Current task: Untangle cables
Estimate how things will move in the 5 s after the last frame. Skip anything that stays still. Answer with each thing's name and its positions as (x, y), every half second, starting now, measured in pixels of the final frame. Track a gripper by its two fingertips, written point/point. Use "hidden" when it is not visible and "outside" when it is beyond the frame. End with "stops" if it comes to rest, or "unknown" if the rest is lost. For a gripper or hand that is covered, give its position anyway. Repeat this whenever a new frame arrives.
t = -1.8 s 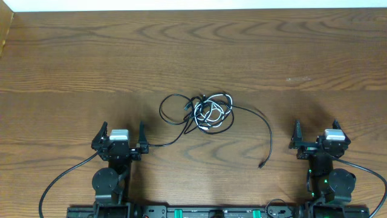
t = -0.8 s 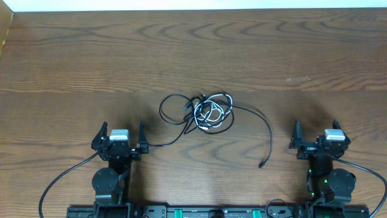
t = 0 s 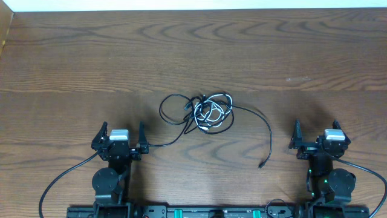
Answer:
robot's left gripper: (109, 123)/(142, 125) (109, 123)/(142, 125) (109, 123)/(142, 124) (110, 126)/(142, 127) (104, 124)/(137, 124) (102, 118)/(136, 117) (115, 105)/(147, 105) (141, 99)/(170, 104) (164, 95)/(190, 102) (177, 100)/(202, 108) (189, 103)/(213, 113)

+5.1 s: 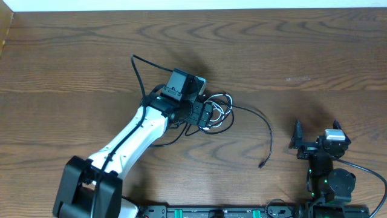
black cable: (203, 117) (203, 119) (202, 116) (208, 114) (221, 133) (236, 142) (240, 151) (215, 140) stops
white cable: (212, 111) (213, 111) (210, 108) (210, 105) (214, 130) (229, 138) (238, 145) (216, 135) stops
robot's left gripper: (189, 103)/(213, 114) (190, 108)/(214, 117) (201, 112)/(202, 112) (204, 104)/(205, 105) (217, 111)/(217, 113) (236, 127)/(237, 128) (246, 131)/(246, 133) (239, 133)/(239, 135) (207, 102)/(224, 122) (199, 111)/(219, 126) (200, 103)/(220, 119)
robot's right gripper: (297, 121)/(332, 122) (297, 121)/(332, 122) (297, 121)/(332, 122) (297, 121)/(332, 122) (297, 121)/(332, 122) (297, 121)/(332, 122) (265, 138)/(296, 116) (255, 151)/(279, 124) (271, 131)/(299, 121) (274, 127)/(299, 122) (276, 115)/(295, 116)

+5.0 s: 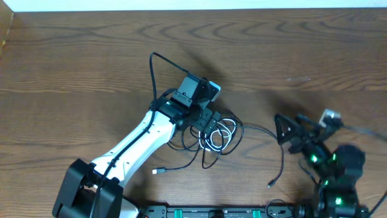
black cable: (214, 140) (213, 139) (212, 140) (209, 141) (208, 138) (216, 119) (226, 105) (226, 104) (218, 105) stops
white cable: (216, 134) (216, 134) (215, 135) (212, 136) (211, 133) (221, 112) (232, 101) (230, 106) (222, 108) (222, 108) (219, 110)
robot's left gripper: (200, 103)/(220, 119) (160, 82)/(186, 91) (146, 87)/(173, 94) (146, 87)/(173, 94) (146, 87)/(173, 94) (146, 87)/(173, 94) (155, 89)/(180, 96) (159, 90)/(184, 97) (159, 91)/(184, 98) (164, 94)/(188, 101) (177, 100)/(201, 109)
robot's right gripper: (276, 115)/(295, 116) (235, 100)/(253, 102) (220, 121)/(240, 114) (220, 122)/(232, 115) (213, 129)/(220, 122) (223, 115)/(223, 115) (254, 102)/(254, 102) (239, 119)/(244, 122) (230, 111)/(250, 119) (239, 96)/(259, 101) (222, 108)/(239, 108)

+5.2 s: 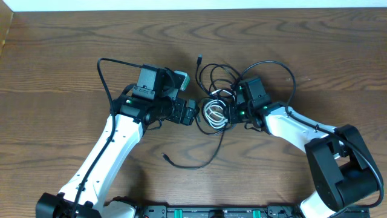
black cable: (215, 105) (228, 90) (230, 56) (229, 71) (228, 86) (226, 95) (225, 106) (224, 106) (220, 103) (214, 106) (209, 107)
white cable: (217, 111) (232, 92) (234, 68) (236, 84) (238, 99) (239, 105) (241, 112) (237, 111) (232, 107) (232, 110) (229, 109)
robot's left gripper: (178, 100)/(201, 109) (178, 97)/(201, 107) (193, 92)/(212, 105) (203, 91)/(216, 111) (190, 79)/(205, 102) (201, 73)/(212, 100) (206, 64)/(215, 94) (211, 79)/(218, 109) (211, 85)/(216, 112) (205, 78)/(213, 102) (201, 69)/(211, 97)
robot's right gripper: (225, 112)/(230, 112) (244, 88)/(244, 88) (248, 68)/(248, 68) (249, 72)/(249, 72) (250, 87)/(250, 87) (243, 96)/(243, 96) (249, 100)/(249, 100) (243, 98)/(243, 98) (238, 93)/(238, 93) stops

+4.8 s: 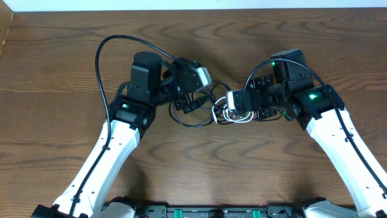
black cable: (212, 108) (205, 106) (204, 102) (209, 107) (215, 102) (215, 103) (216, 104) (226, 86) (232, 90) (234, 93) (238, 93)
white cable: (232, 111) (226, 104) (223, 104) (230, 116) (241, 112) (227, 112) (217, 112) (223, 101) (223, 109) (223, 108) (226, 100)
robot's left gripper: (202, 64)/(213, 93) (203, 78)/(212, 106) (209, 92)/(210, 94) (210, 93)/(211, 95) (199, 86)/(200, 88) (182, 90)/(183, 92) (192, 84)/(193, 86) (213, 45)/(214, 47) (223, 56)/(224, 58) (224, 66)/(224, 69) (222, 79)/(223, 81)
robot's right gripper: (238, 97)/(238, 97) (230, 89)/(230, 89) (229, 88)/(229, 88) (243, 110)/(243, 110) (256, 105)/(256, 105) (270, 87)/(275, 80) (257, 84)/(261, 78) (240, 87)/(246, 76) (237, 85)/(249, 63) (234, 79)/(234, 79) (245, 70)/(245, 70)

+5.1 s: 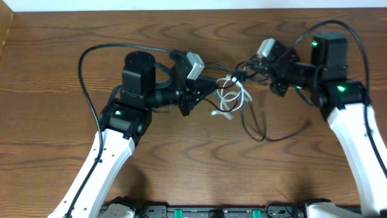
black cable: (242, 93) (241, 71) (241, 74) (238, 81) (235, 88) (227, 98) (220, 107) (217, 111) (217, 108) (216, 102) (213, 96)
white cable: (230, 96) (245, 77) (244, 82) (245, 84) (246, 85) (236, 97) (226, 109) (222, 111) (224, 108) (219, 109) (210, 106)
robot's left gripper: (216, 84)/(217, 85) (159, 91)/(161, 91) (149, 79)/(178, 90) (190, 61)/(213, 83) (197, 52)/(218, 81) (200, 53)/(220, 82) (209, 57)/(228, 88) (209, 60)/(227, 90) (214, 66)/(229, 97) (216, 66)/(231, 97) (218, 71)/(219, 72)
robot's right gripper: (254, 65)/(254, 65) (280, 56)/(280, 56) (285, 55)/(285, 55) (285, 58)/(285, 58) (275, 62)/(275, 62) (263, 72)/(263, 72) (250, 78)/(250, 78) (248, 77)/(248, 77) (251, 73)/(251, 73) (239, 80)/(239, 80) (238, 83)/(238, 83)

